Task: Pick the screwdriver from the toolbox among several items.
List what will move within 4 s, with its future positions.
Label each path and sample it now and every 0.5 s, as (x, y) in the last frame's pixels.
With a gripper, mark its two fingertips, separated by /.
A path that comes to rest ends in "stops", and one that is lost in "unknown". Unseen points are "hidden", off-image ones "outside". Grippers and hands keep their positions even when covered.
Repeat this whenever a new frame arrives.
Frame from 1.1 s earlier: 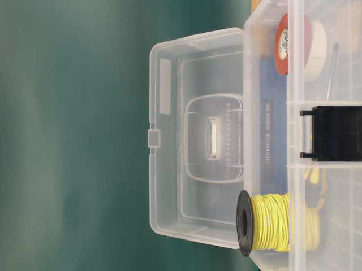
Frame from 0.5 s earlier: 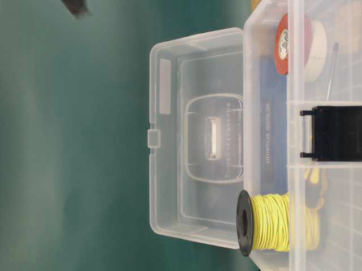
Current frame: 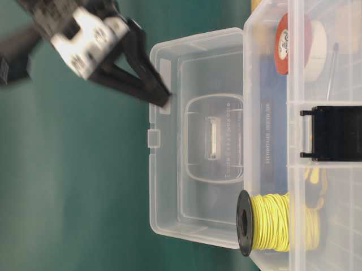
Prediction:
yellow and black screwdriver: (323, 135) (323, 135) (297, 130) (234, 117) (185, 106) hidden hidden hidden hidden
black robot gripper: (171, 95)/(165, 106) (274, 143)/(269, 155) (295, 142)/(289, 160) (238, 127)/(231, 141) (193, 115)/(186, 126) outside outside (355, 153)/(335, 165) (156, 8)/(152, 20)

